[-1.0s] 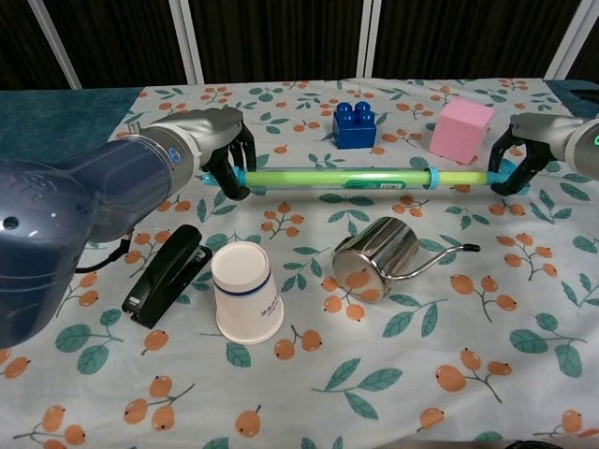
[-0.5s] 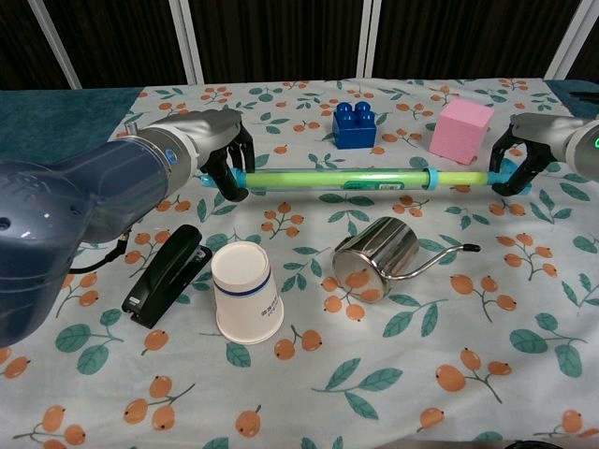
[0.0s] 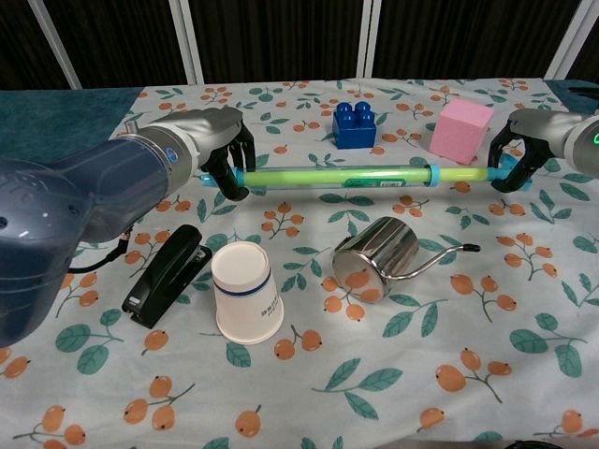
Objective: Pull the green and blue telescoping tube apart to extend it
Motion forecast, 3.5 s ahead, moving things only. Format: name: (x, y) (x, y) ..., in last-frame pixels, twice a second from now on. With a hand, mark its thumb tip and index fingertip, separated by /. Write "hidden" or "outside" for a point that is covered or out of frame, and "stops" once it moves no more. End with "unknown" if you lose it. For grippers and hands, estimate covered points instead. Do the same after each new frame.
green and blue telescoping tube: (366, 177) (357, 168) (341, 155) (326, 153) (323, 163) (325, 189) (326, 198) (327, 199)
left robot hand: (244, 195)/(251, 170) (232, 188)/(241, 164) (164, 172)/(173, 154) (115, 169)/(126, 151) (98, 174)/(112, 144) (93, 186)/(117, 126) (72, 174)/(87, 103) outside
right robot hand: (494, 185)/(492, 167) (496, 177)/(497, 158) (522, 167)/(523, 148) (545, 167)/(547, 147) (557, 172)/(556, 139) (561, 185)/(552, 118) (590, 174)/(573, 92) outside

